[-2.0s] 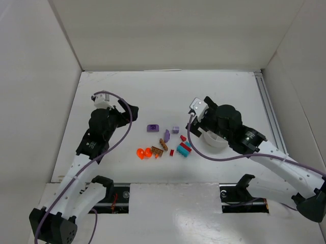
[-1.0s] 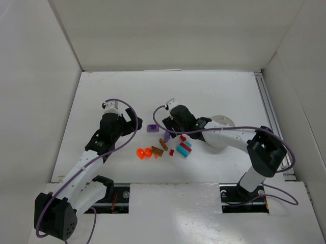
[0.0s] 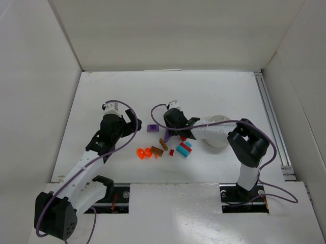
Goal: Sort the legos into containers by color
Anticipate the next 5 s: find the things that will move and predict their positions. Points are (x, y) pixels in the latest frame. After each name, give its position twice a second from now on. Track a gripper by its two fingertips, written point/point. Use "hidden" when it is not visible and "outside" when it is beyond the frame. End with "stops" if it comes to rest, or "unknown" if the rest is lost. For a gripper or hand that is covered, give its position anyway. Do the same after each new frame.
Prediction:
robot's left gripper: (125, 127)/(140, 121) (125, 127)/(141, 122) (128, 131)/(144, 126) (138, 130)/(155, 126) (139, 129)/(156, 125) (140, 130)/(157, 126) (140, 129)/(157, 125) (144, 127)/(161, 127) (148, 123)/(162, 132) (149, 124)/(160, 134) (152, 124)/(157, 127)
robot's right gripper: (172, 129)/(180, 127) (173, 127)/(179, 125) (197, 117)/(203, 114) (209, 125)/(215, 121) (210, 128)/(217, 124) (210, 128)/(221, 123) (206, 126)/(217, 120) (207, 127)/(218, 120) (206, 127)/(217, 120) (205, 125)/(215, 118) (205, 125)/(216, 117)

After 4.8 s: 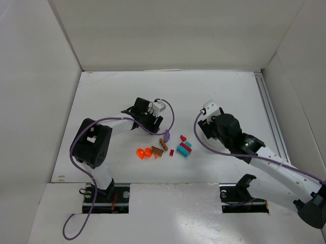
purple rectangular lego: (152, 130) (150, 129) (188, 113) (207, 116) (216, 120) (214, 126) (213, 131) (212, 132) hidden hidden hidden
robot's left gripper: (151, 125)/(157, 131) (152, 124)/(155, 127) (186, 112)/(190, 115) (213, 121)/(218, 124) (214, 117)/(218, 120) (213, 118)/(218, 120) (206, 120)/(217, 124) (189, 102)/(207, 107) (124, 133)/(138, 123) (120, 140)/(132, 129) (123, 142)/(137, 132)
robot's right gripper: (204, 125)/(215, 117) (208, 123)/(220, 116) (227, 129)/(241, 126) (248, 135)/(265, 134) (250, 136)/(267, 136) (250, 136)/(268, 136) (252, 137)/(269, 137) (230, 132)/(247, 125) (184, 129)/(196, 122) (162, 134)/(172, 130) (163, 134)/(168, 133)

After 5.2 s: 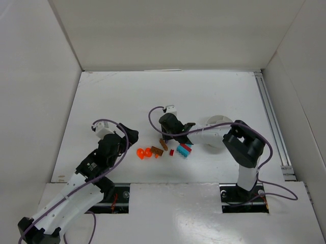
purple curved lego: (167, 136) hidden hidden hidden hidden hidden hidden (212, 129) stops
narrow brown lego: (164, 144) (164, 144) (164, 144) (164, 144) (164, 144) (164, 144) (164, 144) (164, 144) (165, 146) hidden (198, 106)
robot's left gripper: (123, 142)/(137, 132) (127, 139)/(141, 131) (134, 138)/(149, 132) (136, 140)/(151, 134) (137, 142)/(152, 135) (142, 140)/(158, 135) (155, 140)/(171, 138) (159, 141)/(169, 139) (163, 143)/(166, 142) (168, 135)/(170, 135) (198, 105)/(200, 105)
robot's right gripper: (164, 133)/(168, 132) (179, 113)/(183, 111) (205, 121)/(209, 118) (210, 123)/(214, 120) (206, 127)/(214, 121) (206, 126)/(218, 118) (214, 129)/(230, 120) (221, 132)/(238, 123) (223, 134)/(241, 126) (226, 135)/(244, 127) (246, 133)/(268, 134)

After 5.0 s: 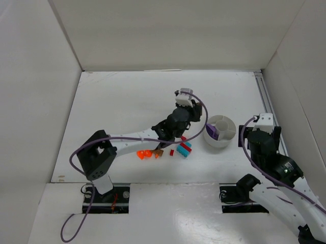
narrow brown lego: (198, 106) (224, 110) (225, 114) (224, 126) hidden hidden hidden (222, 128) stops
robot's left gripper: (198, 105)/(200, 105) (224, 108)/(226, 109) (224, 112)/(226, 113) (218, 117)/(224, 119) (193, 109)/(212, 115) (128, 135)/(144, 124) (118, 145)/(132, 132) (117, 146)/(131, 133) (117, 146)/(131, 133) (116, 146)/(131, 133) (119, 143)/(134, 131)
robot's right gripper: (246, 133)/(268, 134) (251, 135)/(274, 139) (251, 136)/(274, 139) (251, 136)/(274, 139) (230, 131)/(250, 124) (174, 143)/(181, 126) (154, 151)/(159, 136) (151, 154)/(156, 140) (152, 152)/(156, 141) (153, 149)/(155, 144) (155, 137)/(156, 132)

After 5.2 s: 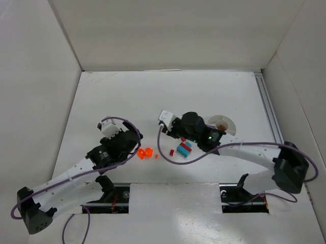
round orange lego: (141, 154) (141, 154) (141, 154) (141, 154) (141, 154) (141, 154) (141, 153) (142, 153) (148, 142) (158, 125) (180, 111)
robot's left gripper: (121, 141)/(137, 130) (132, 132)/(148, 124) (137, 133)/(153, 127) (137, 133)/(153, 127) (137, 137)/(154, 131) (133, 155)/(145, 147) (132, 159)/(138, 153) (136, 154)/(142, 150) (140, 148)/(141, 147) (136, 137)/(137, 136) (180, 107)/(181, 108)
robot's right gripper: (163, 127)/(166, 122) (213, 112)/(218, 109) (214, 120)/(219, 117) (212, 122)/(222, 114) (208, 127)/(221, 115) (204, 132)/(216, 119) (203, 132)/(215, 120) (204, 132)/(216, 120) (204, 132)/(216, 120) (207, 129)/(221, 117) (237, 122)/(257, 117)

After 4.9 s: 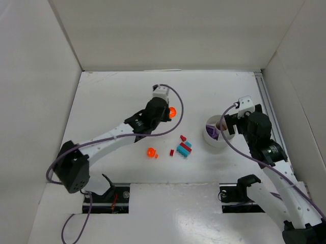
round orange lego: (171, 112) (208, 108) (217, 114) (216, 117) (216, 117) (216, 117) (216, 117) (216, 117) (212, 122) stops
robot's left gripper: (168, 110)/(169, 110) (206, 104)/(207, 105) (216, 112)/(217, 113) (214, 113)/(216, 115) (205, 103)/(211, 108) (169, 102)/(179, 105) (152, 98)/(162, 99) (149, 97)/(159, 98) (150, 98)/(160, 98) (139, 102)/(148, 99) (116, 124)/(131, 113)
robot's right gripper: (231, 120)/(251, 114) (247, 127)/(269, 124) (247, 127)/(269, 124) (247, 127)/(269, 124) (245, 126)/(266, 122) (223, 115)/(237, 107) (213, 106)/(220, 101) (212, 107)/(218, 104) (217, 115)/(223, 111) (183, 121)/(191, 107) (157, 148)/(156, 132)

